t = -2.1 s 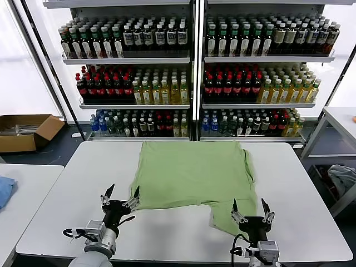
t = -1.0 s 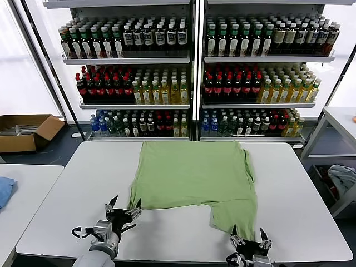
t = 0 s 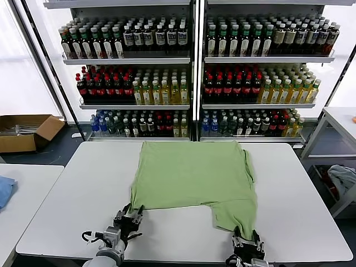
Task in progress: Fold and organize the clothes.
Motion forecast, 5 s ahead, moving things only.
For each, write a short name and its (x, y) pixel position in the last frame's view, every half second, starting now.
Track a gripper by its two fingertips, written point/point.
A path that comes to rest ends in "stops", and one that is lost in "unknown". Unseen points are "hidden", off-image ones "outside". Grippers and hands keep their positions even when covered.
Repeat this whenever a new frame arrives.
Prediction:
light green polo shirt: (196, 179) (196, 178) (196, 177) (194, 171) (193, 165) stops
robot's left gripper: (132, 204)/(143, 206) (138, 206)/(139, 206) (135, 189)/(137, 189) (138, 174)/(139, 174) (143, 163)/(144, 163) (143, 160)/(146, 160) (132, 162)/(147, 162) (128, 165)/(149, 166) (129, 167)/(149, 168) (127, 169)/(147, 171) (129, 173)/(145, 175)
robot's right gripper: (251, 236)/(239, 234) (243, 232)/(241, 231) (248, 203)/(246, 203) (246, 173)/(244, 173) (240, 156)/(238, 156) (236, 153)/(228, 154) (242, 155)/(224, 154) (256, 168)/(234, 167) (267, 176)/(244, 174) (263, 179)/(242, 177) (260, 183)/(242, 181)

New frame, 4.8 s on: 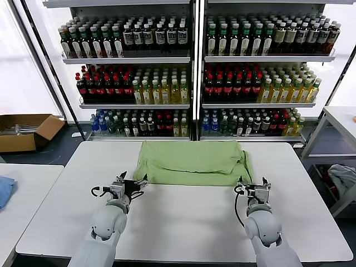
light green polo shirt: (193, 164) (193, 164) (193, 165) (192, 166) (194, 183) (196, 195) stops
robot's left gripper: (127, 172)/(147, 174) (133, 176)/(142, 177) (137, 178)/(138, 178) (134, 177)/(135, 177) (125, 195)/(126, 195) (124, 217)/(130, 217) (117, 208)/(138, 211) (118, 200)/(142, 203) (120, 193)/(143, 197) (125, 175)/(146, 179) (132, 158)/(151, 162)
robot's right gripper: (262, 182)/(242, 180) (255, 184)/(244, 183) (249, 187)/(247, 187) (248, 189)/(246, 189) (259, 218)/(257, 218) (267, 229)/(252, 228) (269, 222)/(244, 223) (261, 209)/(237, 210) (254, 190)/(231, 191) (247, 162)/(226, 161) (242, 145)/(223, 143)

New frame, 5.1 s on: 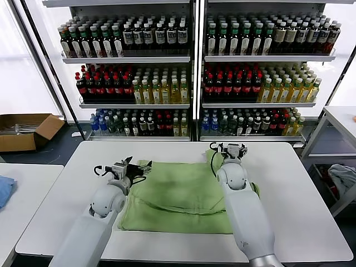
light green polo shirt: (194, 196) (194, 196) (193, 196) (193, 196) (192, 196) (190, 196) (188, 196) (187, 202) (190, 207) stops
robot's left gripper: (133, 156)/(152, 160) (133, 157)/(151, 160) (132, 161)/(149, 164) (138, 165)/(147, 166) (143, 167)/(144, 167) (141, 157)/(142, 157) (141, 158)/(142, 158) (139, 168)/(140, 168) (140, 183)/(141, 183) (139, 191)/(141, 191) (138, 192)/(144, 193)
robot's right gripper: (241, 145)/(222, 143) (239, 150)/(221, 148) (237, 153)/(219, 151) (232, 158)/(223, 157) (229, 159)/(228, 159) (232, 148)/(231, 147) (237, 156)/(235, 156) (245, 177)/(244, 176) (251, 191)/(249, 191) (250, 200)/(249, 199) (252, 205)/(248, 204)

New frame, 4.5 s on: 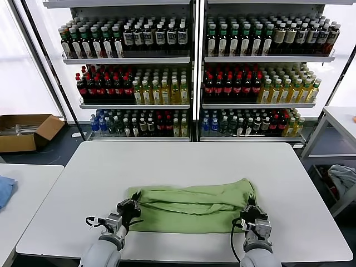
light green polo shirt: (192, 209) (192, 209) (192, 209) (192, 209) (192, 209) (192, 209) (173, 206) (121, 199) (113, 197) (130, 197) (131, 199)
robot's left gripper: (139, 191)/(141, 191) (138, 192)/(144, 193) (127, 188)/(146, 192) (119, 191)/(141, 193) (122, 198)/(141, 198) (131, 200)/(138, 200) (123, 196)/(124, 196) (54, 174)/(56, 174) (78, 172)/(80, 172) (131, 180)/(132, 180) (153, 185)/(154, 185)
robot's right gripper: (250, 200)/(249, 199) (252, 205)/(248, 204) (264, 195)/(245, 192) (266, 190)/(240, 186) (264, 190)/(239, 187) (265, 190)/(239, 186) (265, 187)/(240, 184) (264, 187)/(238, 183) (270, 188)/(243, 184) (272, 192)/(245, 187) (272, 194)/(245, 189)

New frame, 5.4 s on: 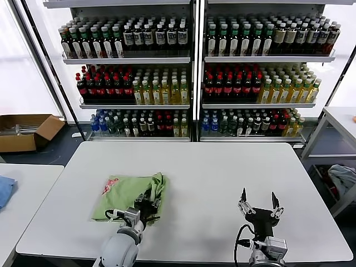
light green polo shirt: (131, 199) (132, 199) (132, 199) (132, 199) (132, 199) (132, 199) (132, 199) (117, 196) (58, 184) (96, 182) (125, 191)
robot's left gripper: (153, 188)/(161, 190) (163, 187)/(183, 190) (131, 172)/(153, 175) (104, 179)/(125, 180) (99, 186)/(120, 187) (103, 190)/(120, 190) (111, 191)/(116, 191) (93, 186)/(95, 186) (36, 164)/(38, 164) (109, 173)/(110, 173) (174, 190)/(175, 190)
robot's right gripper: (271, 195)/(244, 190) (266, 194)/(240, 190) (262, 193)/(236, 189) (261, 193)/(235, 190) (260, 194)/(234, 190) (259, 193)/(233, 190) (259, 193)/(233, 189) (259, 191)/(233, 188) (257, 191)/(232, 188) (266, 195)/(239, 191) (267, 198)/(240, 194)

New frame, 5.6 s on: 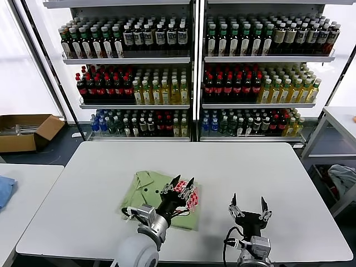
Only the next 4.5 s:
light green polo shirt: (161, 201) (162, 201) (162, 200) (164, 200) (172, 199) (187, 197) (191, 196) stops
robot's left gripper: (181, 176)/(193, 178) (155, 172)/(177, 176) (129, 172)/(152, 175) (124, 174)/(147, 177) (123, 175)/(146, 177) (125, 177)/(148, 179) (125, 180)/(148, 182) (122, 182)/(145, 184) (123, 182)/(146, 184) (119, 181)/(143, 182)
robot's right gripper: (261, 199)/(235, 195) (235, 202)/(213, 198) (208, 203)/(189, 198) (193, 206)/(186, 204) (208, 196)/(207, 196) (230, 186)/(221, 187) (219, 174)/(197, 176) (201, 182)/(180, 183) (198, 187)/(178, 187) (217, 176)/(194, 175)

